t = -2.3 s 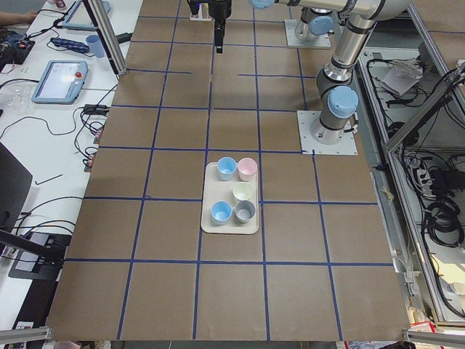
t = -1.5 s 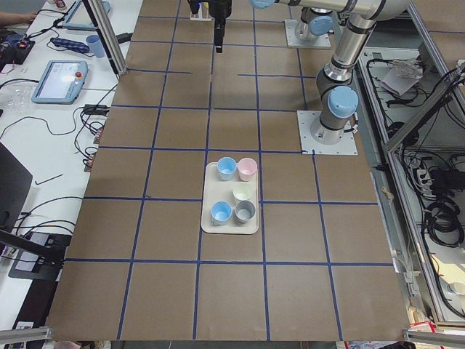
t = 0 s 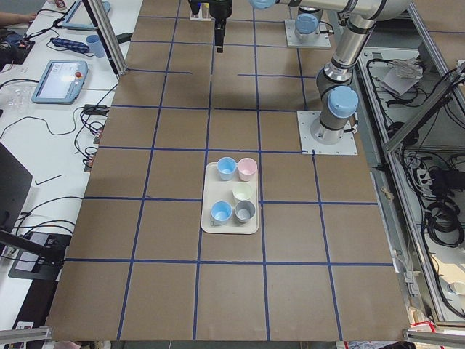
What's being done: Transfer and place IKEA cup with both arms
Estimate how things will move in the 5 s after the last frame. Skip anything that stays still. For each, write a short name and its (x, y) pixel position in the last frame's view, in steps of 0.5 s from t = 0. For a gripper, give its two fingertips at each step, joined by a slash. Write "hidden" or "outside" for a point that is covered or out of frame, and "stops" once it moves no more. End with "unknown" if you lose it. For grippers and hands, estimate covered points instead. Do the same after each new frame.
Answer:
robot's right gripper: outside outside outside outside (211, 1)/outside (211, 4)/outside (211, 4)/outside outside outside outside outside

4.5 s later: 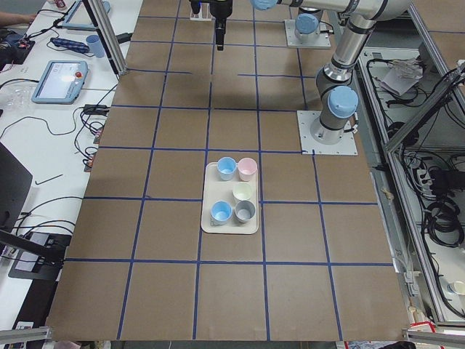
robot's left gripper: (220, 51)/(222, 34) (219, 50)/(219, 29) (217, 45)/(216, 20) (216, 27)/(214, 3) (222, 14)/outside (226, 4)/outside (228, 3)/outside (227, 0)/outside outside outside outside

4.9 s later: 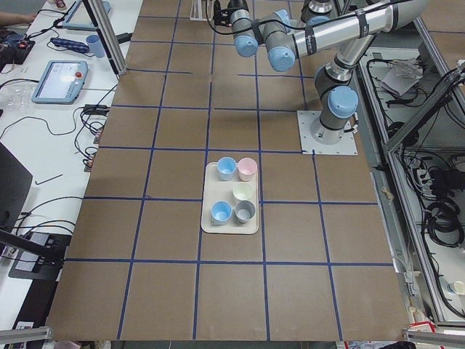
yellow cup: hidden hidden (235, 7) (235, 25) (235, 61) (235, 97) (232, 128) (229, 151) (227, 165) (225, 179) (224, 187)
robot's left gripper: outside outside outside (236, 44)/(236, 43) (238, 81)/(238, 80) (236, 106)/(237, 105) (228, 133)/(228, 132) (223, 168)/(224, 167) (218, 190)/(218, 189) stops

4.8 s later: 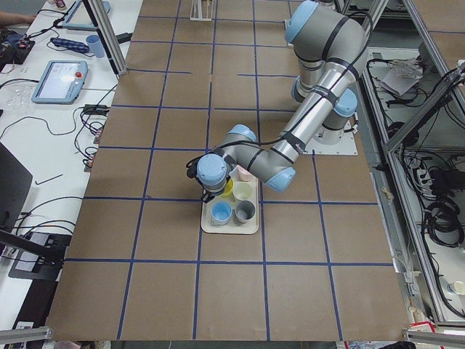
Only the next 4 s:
robot's left gripper: (218, 193)/(218, 193) (219, 193)/(219, 193) (219, 195)/(220, 194) (215, 200)/(224, 190) (211, 199)/(222, 188) (203, 187)/(216, 171) (191, 140)/(204, 122) (197, 88)/(206, 71) (212, 59)/(215, 45)

